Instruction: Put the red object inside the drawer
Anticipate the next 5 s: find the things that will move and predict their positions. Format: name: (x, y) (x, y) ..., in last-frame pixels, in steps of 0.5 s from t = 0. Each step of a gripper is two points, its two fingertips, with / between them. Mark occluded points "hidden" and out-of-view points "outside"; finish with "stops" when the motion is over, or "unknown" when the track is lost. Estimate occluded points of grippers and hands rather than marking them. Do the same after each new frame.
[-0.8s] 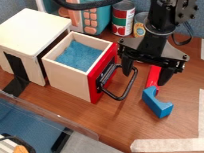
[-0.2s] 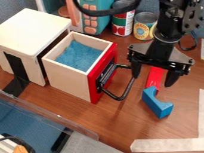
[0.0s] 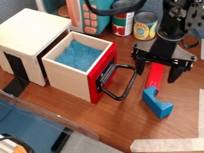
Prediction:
red rectangular block: (155, 79) (155, 79) (155, 79) (155, 79) (157, 79) (159, 79) (163, 67) (146, 42) (116, 25) (99, 28) (92, 39)
black robot gripper: (139, 75)/(170, 82) (145, 69)/(173, 73) (148, 66)/(175, 69) (149, 70)/(174, 73) (150, 72)/(172, 74) (151, 73)/(170, 74) (153, 63)/(171, 62) (135, 40)/(155, 36) (105, 25)/(124, 19) (89, 29)/(107, 22) (82, 40)/(99, 33)

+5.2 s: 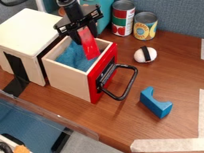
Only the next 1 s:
red rectangular block: (89, 44) (81, 43) (81, 58)
black robot gripper: (79, 44)/(96, 37) (71, 44)/(88, 36) (68, 44)/(87, 34)

